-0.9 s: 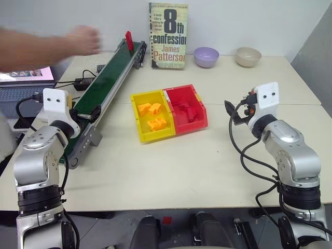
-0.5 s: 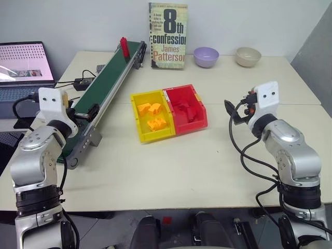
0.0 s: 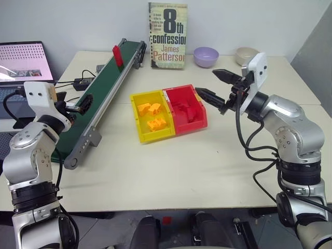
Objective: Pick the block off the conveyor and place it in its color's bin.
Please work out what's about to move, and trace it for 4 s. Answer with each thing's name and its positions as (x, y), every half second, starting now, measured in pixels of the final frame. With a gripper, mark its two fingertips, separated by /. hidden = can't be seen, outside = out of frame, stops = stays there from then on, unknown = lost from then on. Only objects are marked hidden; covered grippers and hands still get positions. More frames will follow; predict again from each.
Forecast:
red block: (118, 56) (110, 66) (101, 78) (90, 92) (78, 109) (75, 103) (134, 86) (176, 79) (179, 108)
left gripper: (91, 95)/(66, 92) (93, 96)/(68, 93) (92, 94)/(68, 91) (90, 95)/(69, 92) (84, 103)/(67, 101) (81, 94)/(65, 93) (144, 79)/(134, 74) (188, 78)/(182, 71) (187, 80)/(174, 67)
right gripper: (195, 88)/(212, 71) (177, 108)/(188, 84) (176, 110)/(187, 85) (175, 113)/(186, 87) (175, 114)/(185, 88) (178, 113)/(191, 89) (196, 114)/(213, 95) (200, 125)/(221, 108) (202, 126)/(223, 109)

